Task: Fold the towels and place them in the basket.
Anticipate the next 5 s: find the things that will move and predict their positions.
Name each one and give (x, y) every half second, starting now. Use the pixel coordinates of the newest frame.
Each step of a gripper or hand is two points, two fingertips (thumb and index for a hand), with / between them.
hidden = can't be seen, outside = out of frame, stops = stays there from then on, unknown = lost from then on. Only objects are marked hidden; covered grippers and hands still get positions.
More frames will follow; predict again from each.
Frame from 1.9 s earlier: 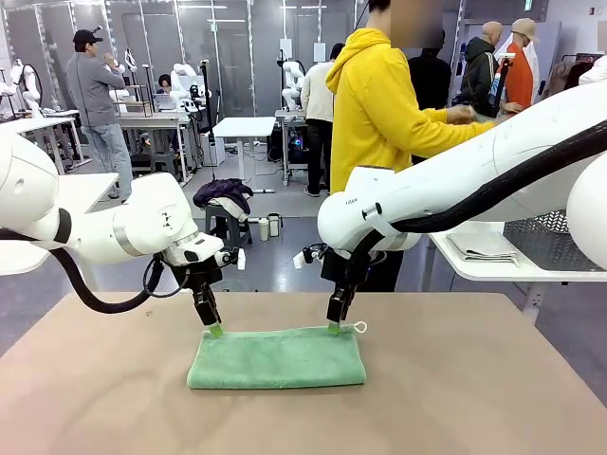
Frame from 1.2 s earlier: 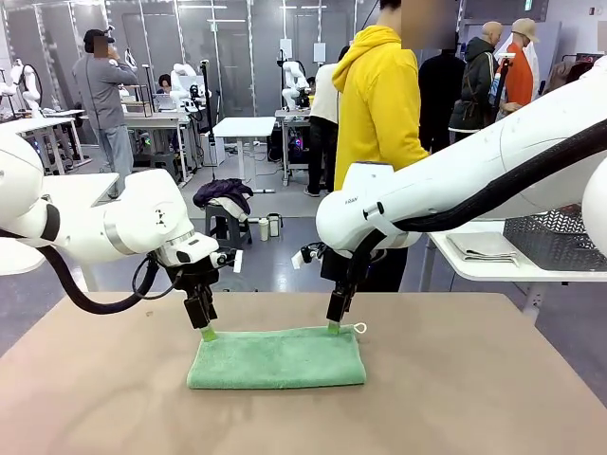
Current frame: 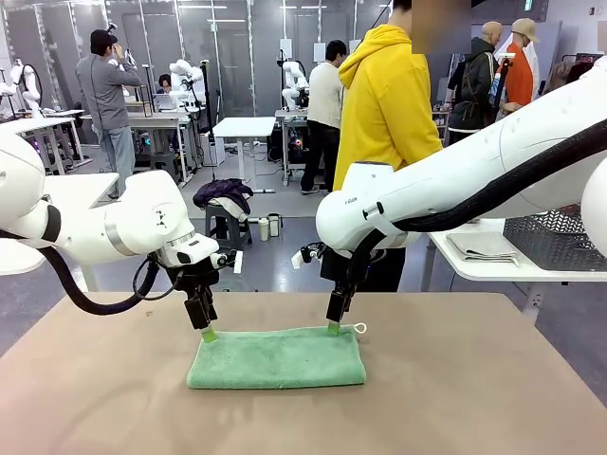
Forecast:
hand on the left: (470, 218)/(480, 221) (465, 214)/(477, 218) outside outside outside outside outside outside outside (493, 246)/(504, 253) (490, 247)/(501, 255)
robot's left gripper: (213, 337)/(215, 317) (205, 325)/(196, 309) (143, 363)/(131, 342) (120, 345)/(105, 327) (124, 350)/(110, 333) stops
robot's right gripper: (344, 312)/(332, 332) (353, 305)/(329, 319) (367, 310)/(333, 316) (369, 318)/(333, 318) (368, 317)/(332, 317) (375, 329)/(338, 319) (375, 343)/(341, 324) (372, 351)/(339, 330) (368, 355)/(334, 337) (369, 352)/(332, 339) (374, 349)/(335, 340)

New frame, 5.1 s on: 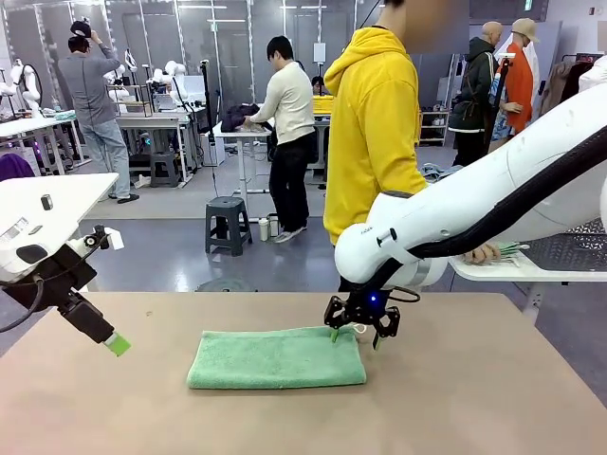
green towel: (278, 358) (278, 358) (278, 358) (281, 358) (284, 358) (296, 357) (342, 353) (340, 352) (325, 353) (316, 354) (313, 355)
hand on the left: (489, 247)/(500, 255) outside outside outside outside outside outside outside outside (402, 229)/(396, 238) outside
robot's right gripper: (374, 349)/(334, 341) (371, 355)/(332, 348) (359, 357)/(341, 354) (353, 355)/(346, 354) (348, 354)/(346, 354) (364, 348)/(362, 347) (410, 327)/(408, 326) (377, 308)/(375, 308) (334, 311)/(332, 312) (298, 326)/(296, 326) (296, 330)/(275, 331)

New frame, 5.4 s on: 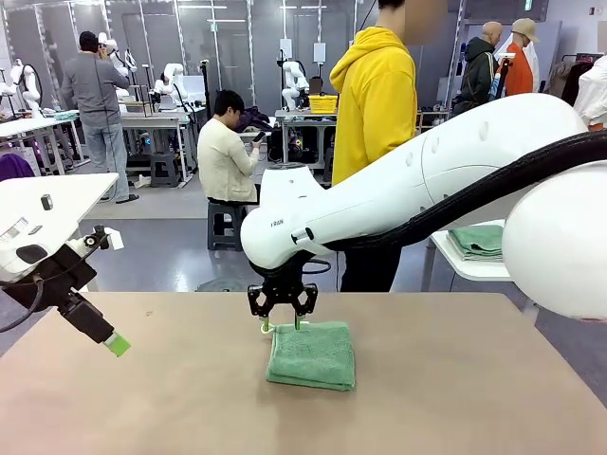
light blue towel: hidden hidden hidden hidden hidden (313, 227) (324, 250) (330, 272) (333, 269) (325, 270) (319, 271)
hand on the left: outside outside outside outside outside (294, 204)/(289, 213) (294, 225)/(290, 231) (303, 231)/(299, 238) (309, 228)/(305, 235) (296, 230)/(292, 238) (288, 231)/(284, 239)
hand on the right: outside outside outside outside outside outside (349, 205)/(352, 212) (364, 233)/(366, 241) (376, 235)/(377, 244) (364, 232)/(365, 241) (356, 233)/(358, 241)
robot's right gripper: (301, 325)/(261, 325) (300, 325)/(260, 325) (300, 325)/(260, 325) (300, 325)/(260, 325) (300, 325)/(260, 325) (334, 321)/(292, 313) (379, 350)/(342, 329) (371, 359)/(342, 331) (364, 366)/(337, 337) (335, 358)/(326, 347) (327, 357)/(327, 357)

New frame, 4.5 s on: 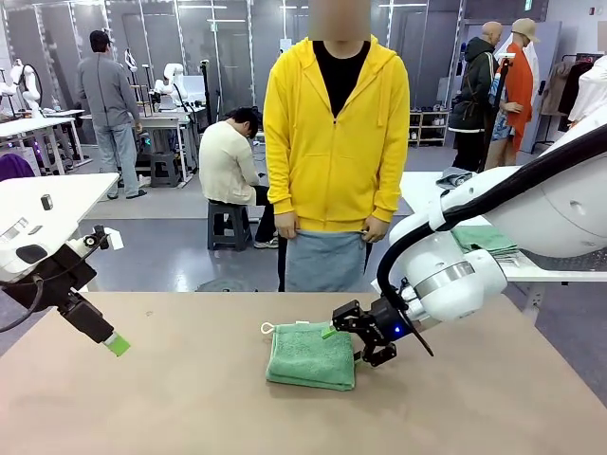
green towel: (311, 355) (307, 355) (303, 355) (299, 355) (342, 348) (385, 342) (428, 338) (473, 335) (494, 336) (497, 339) (499, 342)
light blue towel: (325, 270) (319, 271) (313, 272) stops
hand on the left: (296, 230)/(292, 238) (288, 231)/(284, 239) (279, 232)/(276, 240) (271, 233)/(267, 241) (272, 233)/(269, 241) (273, 233)/(270, 241) (275, 233)/(271, 241) stops
hand on the right: (364, 232)/(365, 241) (356, 233)/(358, 241) (348, 233)/(351, 241) stops
robot's right gripper: (335, 358)/(326, 347) (327, 357)/(327, 357) (325, 359)/(323, 357) (325, 359)/(323, 357) (336, 355)/(334, 353) (395, 339)/(393, 338) (456, 334)/(454, 333) (505, 330)/(503, 329) (524, 332)/(516, 326) (540, 335)/(513, 319) (546, 328)/(514, 311)

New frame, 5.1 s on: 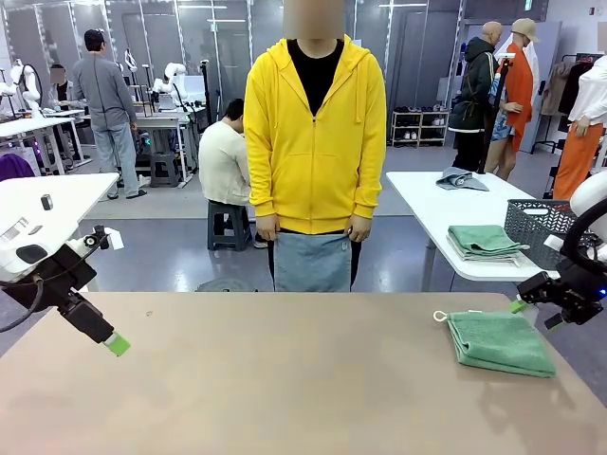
light blue towel: (312, 273) (312, 273) (312, 274) (312, 274) (311, 274) (305, 276) (293, 285) (285, 277) (281, 208) (277, 287) (273, 366)
hand on the left: (279, 232)/(275, 240) (279, 232)/(275, 240) (278, 233)/(274, 241) (277, 234)/(274, 242) (276, 235)/(272, 242) (269, 236)/(265, 243) (255, 244)/(250, 250) (237, 226)/(234, 234) (207, 128)/(208, 139) (217, 214)/(216, 225) (227, 300)/(223, 311)
hand on the right: (345, 232)/(349, 240) (345, 232)/(349, 240) (345, 233)/(349, 240) (345, 234)/(349, 241) (344, 234)/(348, 242) (338, 237)/(341, 244) (327, 246)/(330, 252) (330, 228)/(333, 234) (358, 127)/(360, 139) (349, 214)/(353, 226) (339, 301)/(346, 313)
robot's left gripper: (124, 350)/(110, 333) (124, 350)/(110, 333) (124, 350)/(110, 333) (124, 350)/(110, 333) (124, 350)/(110, 333) (120, 338)/(107, 322) (87, 306)/(74, 298) (78, 317)/(64, 309) stops
robot's right gripper: (545, 328)/(513, 311) (545, 326)/(512, 309) (545, 326)/(512, 309) (545, 327)/(512, 309) (545, 327)/(512, 309) (548, 298)/(514, 288) (532, 261)/(500, 272) (476, 261)/(453, 288) (471, 278)/(452, 306) stops

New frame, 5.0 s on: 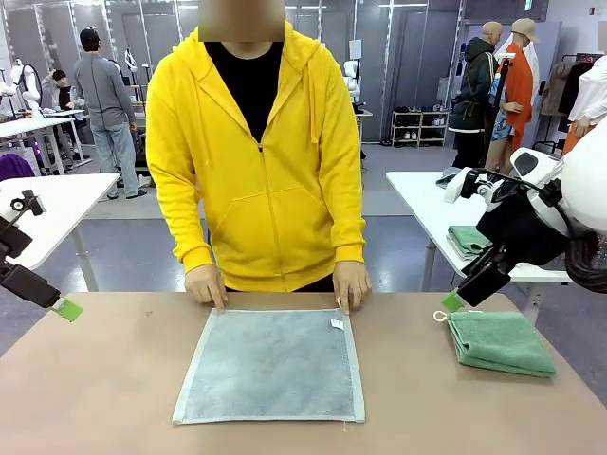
gray towel: (461, 180) (461, 180) (461, 180) hidden hidden (461, 180) (461, 180) (438, 180) (426, 185) (430, 196) (427, 203)
hand on the left: (227, 300)/(223, 311) (279, 273)/(276, 282) (333, 257)/(329, 268) outside outside outside (444, 161)/(448, 169) (449, 154)/(452, 162) (453, 161)/(453, 170) (453, 189)/(451, 198) (452, 204)/(448, 212)
hand on the right: (339, 301)/(346, 313) (354, 257)/(360, 266) (359, 233)/(363, 241) outside outside outside outside outside (435, 134)/(441, 138) outside outside
robot's left gripper: (77, 316)/(64, 305) (77, 316)/(64, 305) (79, 324)/(68, 308) (113, 386)/(123, 342) (137, 417)/(152, 372) (143, 415)/(157, 372) (144, 419)/(158, 376) (149, 440)/(164, 396) (167, 437)/(180, 396) (171, 442)/(183, 401) (173, 441)/(184, 401)
robot's right gripper: (467, 277)/(448, 305) (467, 277)/(448, 305) (459, 279)/(443, 312) (412, 329)/(418, 382) (392, 358)/(401, 411) (389, 367)/(398, 418) (389, 369)/(398, 421) (369, 378)/(375, 428) (363, 390)/(364, 437) (361, 389)/(362, 433) (356, 395)/(357, 437)

